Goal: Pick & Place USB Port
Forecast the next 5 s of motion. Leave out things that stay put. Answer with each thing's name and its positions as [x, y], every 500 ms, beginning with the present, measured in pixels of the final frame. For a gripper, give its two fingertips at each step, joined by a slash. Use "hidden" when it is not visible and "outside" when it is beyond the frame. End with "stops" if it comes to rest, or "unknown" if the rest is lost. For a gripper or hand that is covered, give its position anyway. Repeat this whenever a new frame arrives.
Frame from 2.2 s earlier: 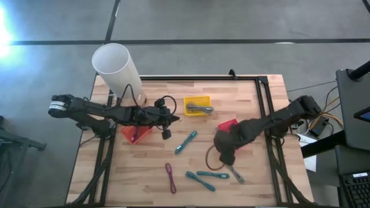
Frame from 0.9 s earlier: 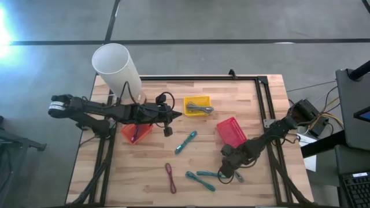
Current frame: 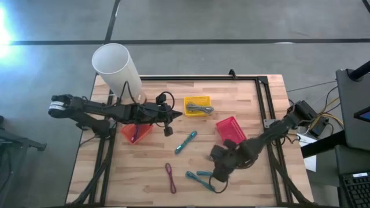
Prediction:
gray coiled USB cable: hidden [212, 117] [204, 107] [204, 106] [202, 105] [201, 102] stops
robot's right gripper: [215, 161]/[215, 161] [207, 118]/[207, 117] [204, 102]/[204, 102] [199, 102]/[200, 101] [198, 106]/[199, 104] [197, 105]/[197, 101] [197, 107]/[197, 103] [203, 130]/[203, 125] [194, 140]/[192, 135] [187, 143]/[186, 138] [188, 143]/[187, 139]

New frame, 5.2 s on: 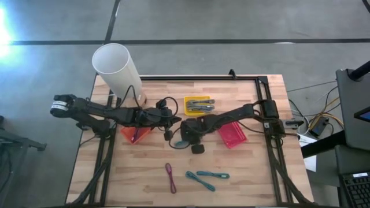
teal coiled USB cable: [189, 140] [207, 137] [228, 134] [235, 136] [232, 135] [231, 133] hidden [231, 133] stops
robot's right gripper: [189, 142]/[188, 139] [194, 139]/[195, 138] [226, 131]/[226, 131] [234, 135]/[235, 134] [229, 135]/[230, 134] [228, 136]/[230, 133] [221, 142]/[223, 138] [216, 162]/[216, 157] [218, 176]/[217, 171] [216, 176]/[216, 172] [218, 176]/[218, 176]

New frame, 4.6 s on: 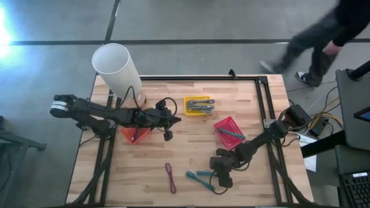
teal coiled USB cable: [213, 174] [215, 176] [230, 141] [231, 138] [232, 136] stops
robot's left gripper: [181, 119]/[181, 119] [181, 119]/[181, 119] [181, 119]/[181, 119] [181, 118]/[181, 118] [181, 118]/[181, 118] [181, 118]/[181, 118] [181, 118]/[181, 118] [181, 118]/[181, 118] [180, 118]/[180, 118] [177, 121]/[177, 121] [176, 126]/[176, 126]
robot's right gripper: [216, 176]/[216, 172] [219, 177]/[219, 177] [233, 145]/[233, 145] [241, 142]/[241, 142] [236, 137]/[236, 137] [232, 138]/[232, 137] [221, 135]/[223, 132] [207, 158]/[208, 153] [200, 176]/[200, 171] [198, 180]/[198, 176] [201, 184]/[203, 179]

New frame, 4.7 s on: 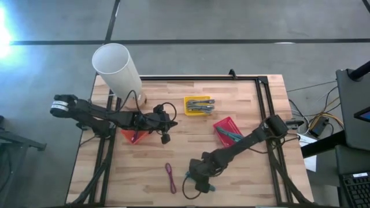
teal coiled USB cable: [200, 181] [201, 182] [203, 182] [209, 174] [222, 151] [230, 137] [233, 133] [234, 131] hidden [235, 131] [235, 131]
robot's left gripper: [177, 123]/[177, 123] [175, 128]/[175, 128] [177, 138]/[177, 138] [177, 138]/[177, 138] [177, 138]/[177, 138] [177, 138]/[177, 138] [177, 138]/[177, 138] [177, 138]/[177, 138] [171, 159]/[171, 159] [166, 172]/[165, 173] [171, 179]/[167, 184]
robot's right gripper: [199, 180]/[200, 175] [201, 184]/[203, 180] [205, 189]/[207, 184] [209, 180]/[209, 179] [234, 148]/[234, 148] [233, 138]/[233, 138] [237, 134]/[238, 133] [231, 135]/[233, 133] [215, 144]/[217, 140] [200, 167]/[200, 163] [207, 165]/[207, 162]

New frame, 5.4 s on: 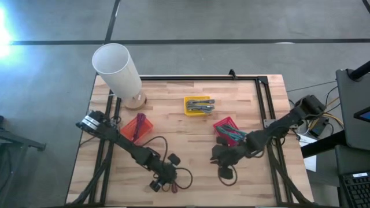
purple coiled USB cable: [171, 178] [173, 176] [162, 158] [142, 133] [139, 128] stops
robot's left gripper: [175, 178]/[171, 183] [174, 178]/[174, 178] [167, 145]/[167, 146] [142, 124]/[143, 125] [137, 123]/[138, 124] [137, 122]/[140, 124] [146, 112]/[148, 116] [152, 121]/[154, 125] [150, 114]/[151, 118] [142, 113]/[142, 116] [144, 120]/[143, 124]
robot's right gripper: [211, 163]/[211, 161] [211, 160]/[211, 157] [211, 161]/[211, 159] [211, 161]/[211, 159] [211, 161]/[211, 159] [211, 161]/[211, 159] [218, 155]/[217, 152] [226, 136]/[226, 134] [234, 128]/[233, 125] [243, 128]/[242, 125] [244, 129]/[243, 126]

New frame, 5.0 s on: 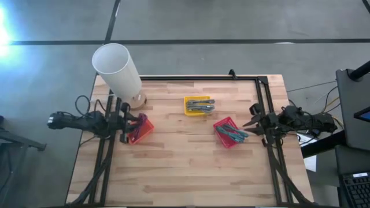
robot's right gripper: [244, 129]/[243, 126] [240, 132]/[239, 129] [237, 133]/[237, 131] [235, 135]/[234, 132] stops

